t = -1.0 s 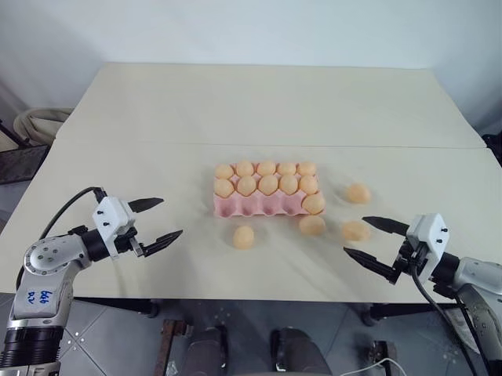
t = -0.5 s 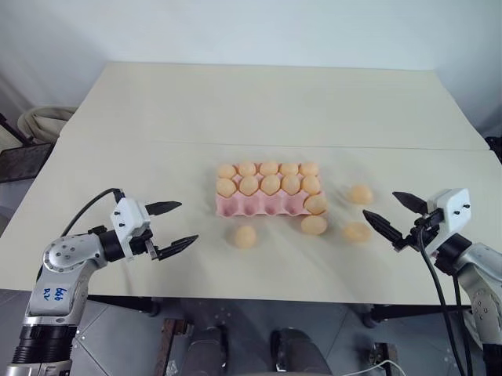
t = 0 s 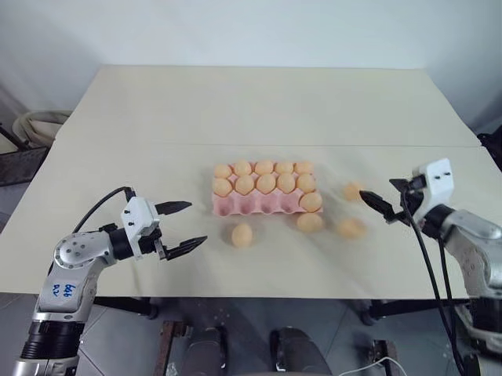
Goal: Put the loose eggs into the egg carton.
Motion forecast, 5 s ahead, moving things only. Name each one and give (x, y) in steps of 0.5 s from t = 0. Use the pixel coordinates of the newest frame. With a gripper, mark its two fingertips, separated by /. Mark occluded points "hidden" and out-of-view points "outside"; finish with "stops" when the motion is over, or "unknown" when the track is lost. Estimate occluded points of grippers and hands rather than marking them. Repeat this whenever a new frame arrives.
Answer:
light brown egg: (358, 193) (343, 191) (303, 186) (297, 196) (293, 197) (293, 197) (294, 200) (294, 199) (298, 198) (294, 197) (293, 197)
light brown egg: (352, 229) (355, 231) (353, 230) (357, 231) (355, 230) (355, 230) (355, 233) (322, 210) (284, 199) (272, 198) (271, 198)
left gripper: (192, 204)/(208, 237) (193, 205)/(209, 236) (182, 205)/(200, 233) (181, 202)/(200, 231) (198, 194)/(213, 226) (198, 194)/(213, 226) (191, 199)/(208, 230) (181, 204)/(199, 232) (181, 206)/(201, 234) (196, 199)/(213, 229) (197, 200)/(214, 230)
right gripper: (389, 180)/(359, 190) (352, 183)/(329, 193) (307, 181)/(291, 193) (304, 183)/(287, 205) (395, 215)/(373, 239) (383, 213)/(362, 239) (360, 224)/(347, 240) (328, 201)/(315, 221) (293, 189)/(280, 215) (353, 206)/(335, 231) (346, 213)/(331, 238)

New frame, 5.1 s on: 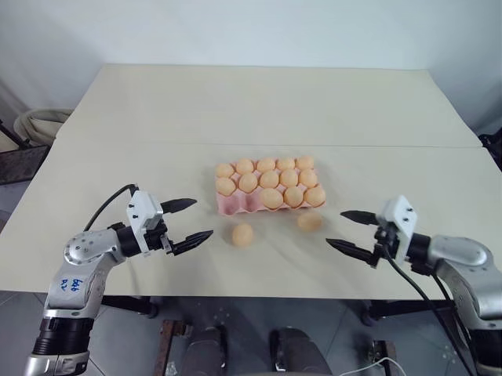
light brown egg: (309, 221) (291, 213) (268, 204) (249, 193) (249, 198) (250, 201) (251, 202) stops
light brown egg: (244, 237) (244, 237) (244, 237) (244, 237) (244, 237) (244, 237) (244, 237) (241, 235) (209, 223) (234, 201) (233, 204)
left gripper: (197, 201)/(213, 231) (191, 204)/(208, 233) (185, 205)/(204, 233) (180, 204)/(201, 233) (181, 209)/(200, 237) (189, 215)/(207, 243) (225, 222)/(243, 250) (242, 220)/(261, 242) (216, 213)/(227, 227) (238, 192)/(249, 207) (201, 190)/(219, 215)
right gripper: (340, 213)/(325, 239) (306, 202)/(293, 225) (276, 193)/(264, 212) (250, 183)/(239, 201) (295, 198)/(285, 226) (334, 212)/(323, 248) (349, 217)/(336, 251) (344, 220)/(332, 256) (339, 222)/(327, 258) (333, 221)/(322, 256) (336, 224)/(322, 258)

